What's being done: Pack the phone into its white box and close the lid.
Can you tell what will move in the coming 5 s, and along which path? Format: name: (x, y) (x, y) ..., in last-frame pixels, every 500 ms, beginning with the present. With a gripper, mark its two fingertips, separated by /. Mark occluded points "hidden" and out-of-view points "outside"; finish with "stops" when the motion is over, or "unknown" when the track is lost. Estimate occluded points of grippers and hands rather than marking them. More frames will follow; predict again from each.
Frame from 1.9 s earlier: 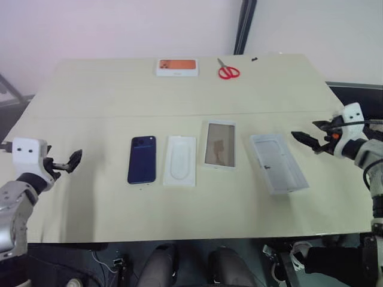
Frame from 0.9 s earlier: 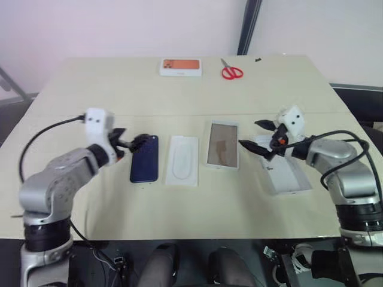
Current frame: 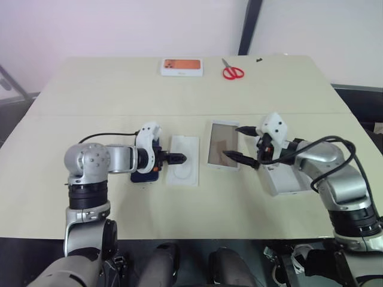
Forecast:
white insert tray: (181, 160) (189, 157) (199, 141) (215, 141) (220, 144) (218, 142) (219, 142) stops
left gripper: (186, 158)/(181, 160) (180, 156)/(178, 157) (188, 139)/(186, 141) (205, 138)/(203, 139) (215, 133)/(204, 138) (188, 131)/(182, 131) (168, 158)/(148, 147) (169, 164)/(150, 148) (170, 163)/(150, 147) (171, 174)/(157, 154) (172, 181)/(161, 159)
right gripper: (223, 151)/(235, 129) (222, 155)/(234, 132) (227, 151)/(240, 130) (237, 151)/(250, 131) (237, 151)/(252, 130) (225, 139)/(229, 132) (213, 134)/(214, 132) (213, 134)/(215, 132) (215, 137)/(216, 134) (220, 162)/(223, 149) (221, 172)/(223, 163)

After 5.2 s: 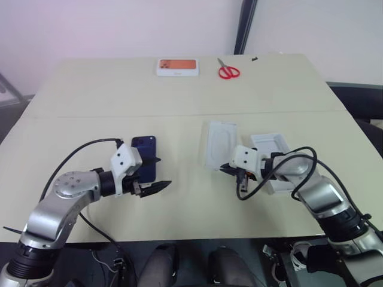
white insert tray: (221, 145) (210, 158) stops
white box base: (221, 146) (210, 160) stops
dark blue phone: (142, 160) (142, 160) (142, 160) (142, 160) (141, 160) (138, 158) (136, 158) (139, 157) (155, 147) (201, 147) (207, 157)
left gripper: (172, 182)/(161, 160) (166, 175)/(148, 156) (150, 166)/(133, 149) (141, 157)/(126, 150) (139, 155)/(127, 158) (146, 152)/(130, 159) (145, 151)/(132, 159) (136, 154)/(133, 157) (147, 144)/(145, 147) (192, 143)/(191, 146) (197, 153)/(195, 156)
right gripper: (220, 170)/(220, 167) (211, 185)/(212, 182) (199, 175)/(201, 155) (176, 160)/(179, 149) (158, 162)/(158, 158) (153, 163)/(153, 160) (152, 162)/(152, 159) (156, 159)/(156, 156) (180, 147)/(180, 144) (220, 145)/(220, 144) (232, 155)/(233, 153)

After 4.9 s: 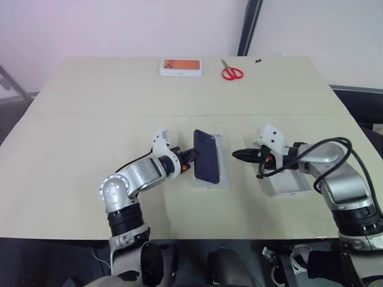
white insert tray: (211, 160) (211, 160) (211, 160) (215, 162) (223, 166) (232, 170) (234, 171) (234, 171) (234, 171) (233, 171) (228, 170)
white box base: (211, 161) (211, 161) (211, 161) (215, 163) (223, 167) (232, 171) (234, 172) (234, 172) (234, 172) (233, 172) (228, 171)
dark blue phone: (206, 157) (209, 159) (211, 161) (215, 162) (223, 166) (232, 171) (234, 172) (234, 172) (234, 172) (232, 171) (228, 170)
white box lid with blue phone picture: (280, 164) (280, 164) (280, 164) (282, 165) (283, 165) (283, 165) (283, 165) (283, 165) (283, 165) (233, 139) (196, 152)
left gripper: (198, 152)/(196, 155) (193, 153)/(191, 156) (178, 152)/(176, 155) (191, 160)/(189, 162) (205, 168)/(203, 170) (215, 174)/(214, 176) (216, 172)/(215, 173) (193, 134)/(192, 136) (196, 158)/(195, 160) (180, 136)/(179, 138) (169, 132)/(168, 133)
right gripper: (232, 155)/(233, 153) (231, 155)/(232, 153) (231, 155)/(232, 153) (233, 160)/(234, 158) (239, 167)/(239, 166) (248, 171)/(249, 169) (251, 172)/(251, 170) (262, 163)/(274, 152) (260, 169)/(263, 169) (223, 143)/(227, 145) (190, 154)/(194, 157)

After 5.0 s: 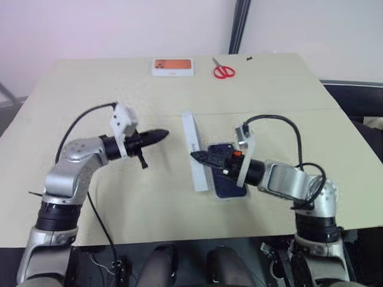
white box lid with blue phone picture: (196, 152) (198, 166) (220, 167) (221, 175) (221, 175) (221, 171) (229, 167) (233, 169) stops
left gripper: (169, 132)/(168, 133) (181, 163)/(180, 165) (211, 163)/(210, 165) (191, 156)/(191, 158) (194, 181)/(193, 183) (201, 173)/(200, 175) (208, 162)/(207, 164) (213, 167)/(211, 168) (213, 169)/(212, 170) (212, 167)/(211, 169) (212, 166)/(211, 167)
right gripper: (190, 154)/(194, 157) (192, 158)/(198, 163) (233, 131)/(236, 134) (253, 150)/(254, 148) (242, 161)/(243, 157) (241, 161)/(242, 158) (246, 165)/(247, 162) (250, 167)/(251, 164) stops

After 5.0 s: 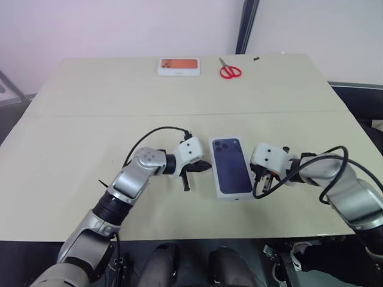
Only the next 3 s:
left gripper: (212, 166)/(211, 167) (214, 166)/(212, 167) (217, 166)/(216, 168) (217, 166)/(215, 168) (215, 165)/(214, 167) (215, 158)/(214, 160) (229, 149)/(228, 151)
right gripper: (250, 166)/(250, 164) (252, 166)/(253, 164) (255, 167)/(256, 164) (255, 169)/(256, 166) (254, 169)/(254, 167) (271, 158)/(271, 157) (255, 187)/(256, 185)

